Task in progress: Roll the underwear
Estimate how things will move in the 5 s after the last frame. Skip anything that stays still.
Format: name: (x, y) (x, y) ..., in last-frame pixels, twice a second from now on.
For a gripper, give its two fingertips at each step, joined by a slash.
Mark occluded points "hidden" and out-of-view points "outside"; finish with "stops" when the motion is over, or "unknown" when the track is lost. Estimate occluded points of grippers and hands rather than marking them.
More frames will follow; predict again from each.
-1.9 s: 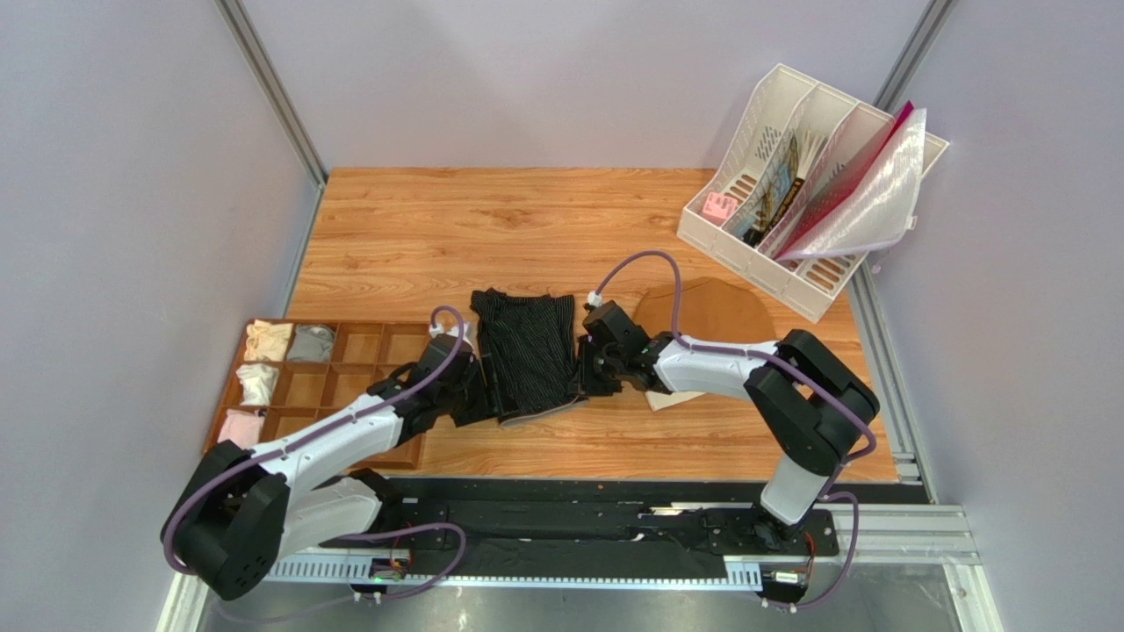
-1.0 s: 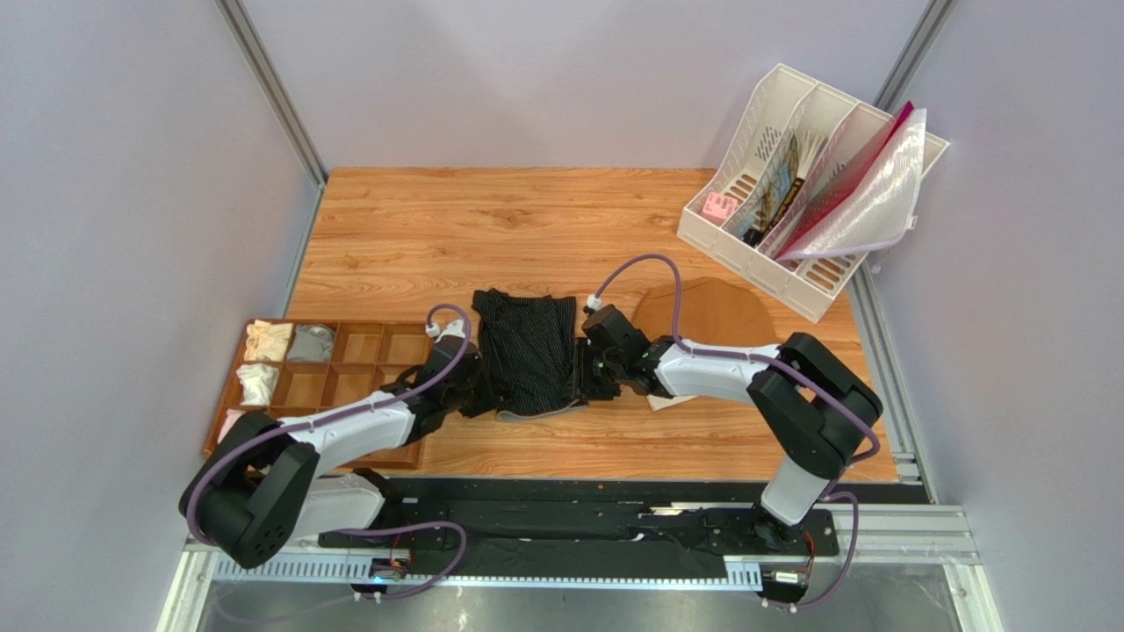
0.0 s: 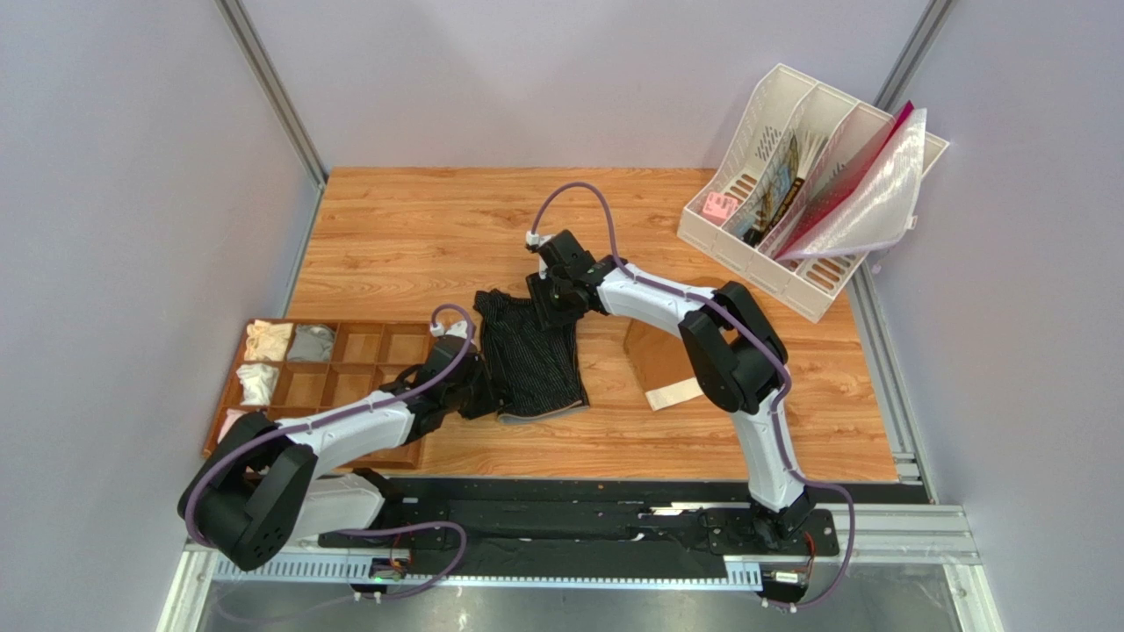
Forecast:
robot's right gripper: (540, 325)/(553, 321) (532, 320)/(543, 316) (542, 316)/(544, 315) (550, 310)/(552, 309) (566, 312)/(567, 312) (580, 305)/(581, 305) (579, 315)/(595, 311) (572, 397)/(575, 396) (578, 405)/(581, 405) (574, 405)/(578, 404) (573, 398)/(597, 394)

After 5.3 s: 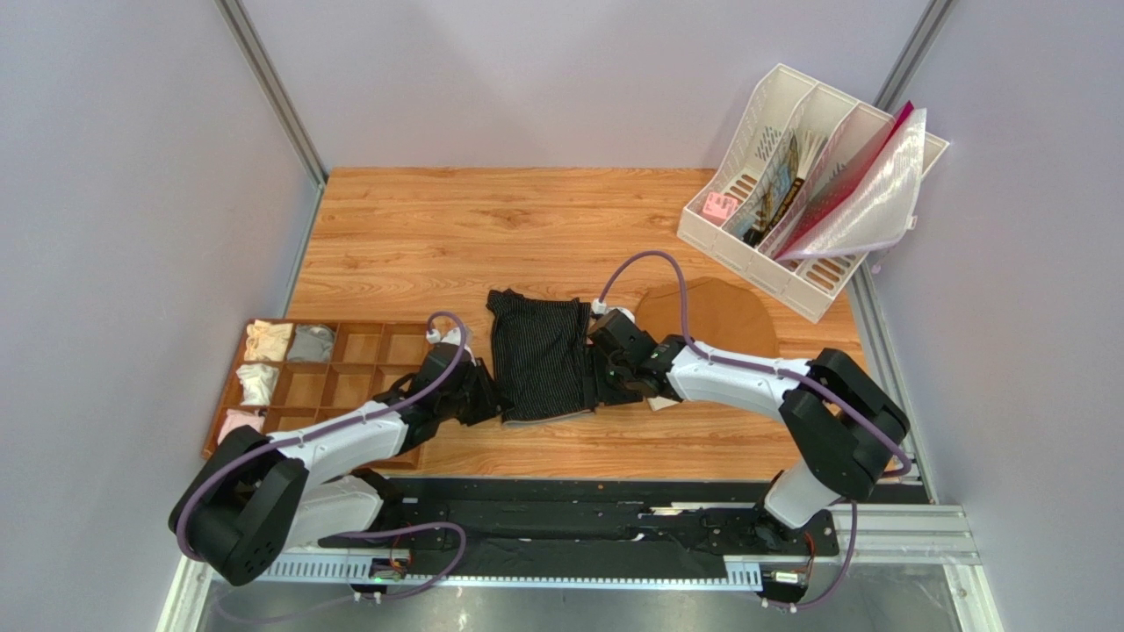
black pinstriped underwear: (541, 356) (541, 356) (551, 358) (566, 358) (570, 359) (568, 360) (574, 359) (584, 358) stops
robot's left gripper: (506, 406)/(510, 404) (506, 406)/(510, 404) (517, 407)/(523, 405) (526, 373)/(543, 369) (561, 380)/(577, 376) stops
robot's right gripper: (582, 402)/(606, 399) (576, 408)/(588, 407) (596, 404)/(596, 404) (623, 391)/(623, 391) (621, 385)/(621, 385) (603, 381)/(603, 381) (606, 381)/(607, 381) (618, 395)/(643, 390) (620, 388)/(641, 389) stops

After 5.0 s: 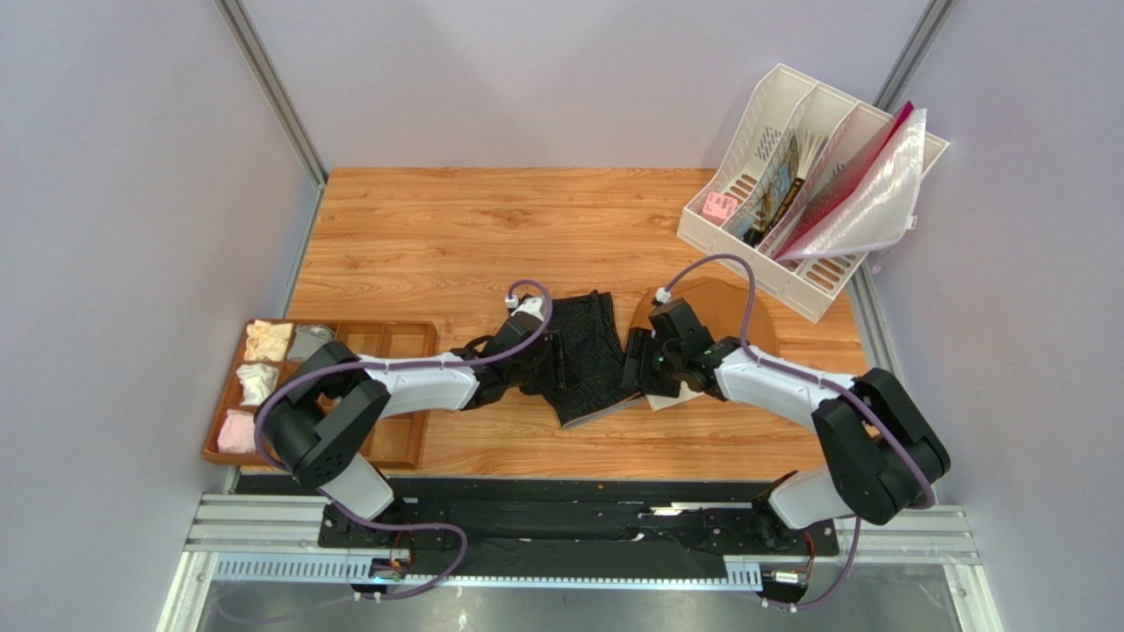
black pinstriped underwear: (585, 358) (585, 358) (583, 358) (578, 360) (568, 360) (563, 360) stops
robot's left gripper: (558, 382)/(576, 380) (558, 382)/(576, 380) (558, 383)/(576, 381) (558, 383)/(576, 382) (558, 383)/(577, 381) (559, 382)/(578, 380) (528, 386)/(552, 383) (526, 416)/(545, 411) (536, 415)/(549, 411) (547, 412)/(547, 412) (545, 413)/(545, 413)
robot's right gripper: (616, 382)/(641, 388) (618, 383)/(642, 389) (626, 386)/(633, 387) (628, 387)/(628, 387) (606, 383)/(606, 383) (587, 393)/(588, 393) (587, 394)/(587, 394) (585, 395)/(585, 395) (584, 395)/(585, 395) (585, 395)/(585, 395) (564, 394)/(564, 394)

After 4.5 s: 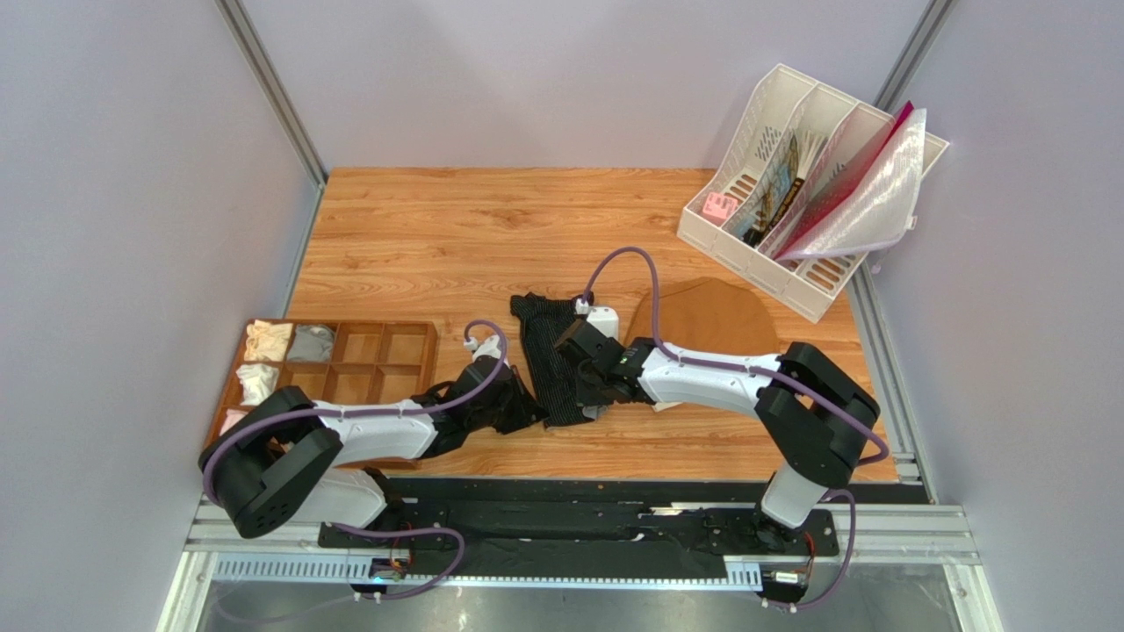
robot's left gripper: (547, 412)/(547, 412) (543, 413)/(543, 413) (540, 414)/(540, 414) (535, 411)/(535, 411) (534, 409)/(534, 409) (533, 411)/(533, 411) (533, 411)/(533, 411) (522, 403)/(530, 401) (521, 416)/(536, 411) (533, 416)/(544, 412) (546, 414)/(546, 414)
robot's right gripper: (584, 396)/(584, 396) (560, 397)/(560, 397) (549, 413)/(549, 413) (533, 419)/(556, 413) (538, 396)/(568, 389) (564, 396)/(570, 394) (555, 409)/(560, 408) (549, 409)/(554, 408) (548, 409)/(553, 408) (547, 409)/(552, 408) (561, 377)/(583, 374)

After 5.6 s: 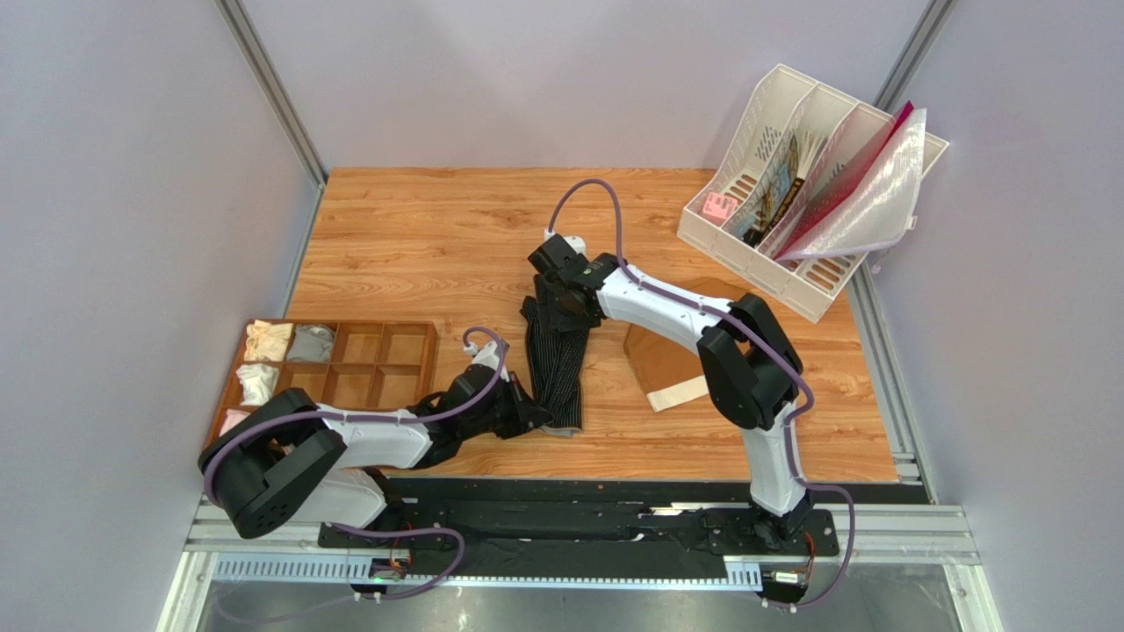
black pinstriped underwear: (557, 362) (558, 362) (560, 362) (560, 362) (559, 363) (553, 369) (546, 374) (539, 381) stops
robot's left gripper: (549, 417)/(549, 417) (551, 418)/(551, 418) (551, 418)/(551, 418) (551, 418)/(551, 418) (551, 419)/(551, 419) (548, 421)/(548, 421) (542, 426)/(542, 426) (525, 435)/(525, 435) stops
robot's right gripper: (552, 328)/(579, 325) (566, 336)/(587, 333) (580, 331)/(586, 330) (582, 326)/(588, 325) (573, 316)/(573, 316) (543, 313)/(543, 313) (516, 323)/(540, 317) (532, 332)/(540, 330) (525, 360)/(540, 356) (549, 350)/(580, 337) (548, 431)/(571, 402)

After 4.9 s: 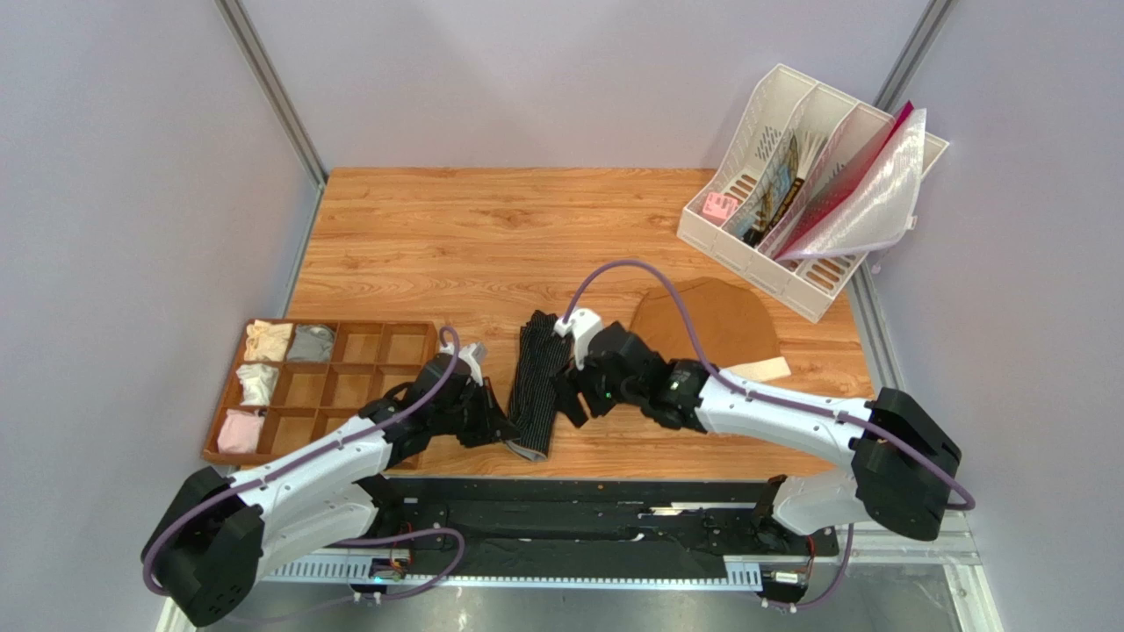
black pinstriped underwear: (539, 384) (541, 388) (541, 391) (541, 396) (541, 400) (542, 403) (544, 407) (552, 397) stops
robot's left gripper: (517, 434)/(517, 434) (516, 444)/(516, 444) (514, 450)/(514, 450) (515, 454)/(515, 454) (517, 455)/(517, 455) (515, 460)/(515, 460) (497, 452)/(516, 445) (484, 431)/(504, 424) (494, 416)/(510, 415) (505, 408)/(521, 412) (510, 412)/(527, 415)
robot's right gripper: (559, 405)/(586, 382) (520, 458)/(539, 422) (502, 485)/(519, 447) (512, 485)/(528, 450) (522, 474)/(530, 459) (528, 470)/(528, 468) (527, 475)/(528, 474) (533, 455)/(533, 454) (536, 440)/(536, 440) (540, 428)/(541, 427) (543, 424)/(543, 424)

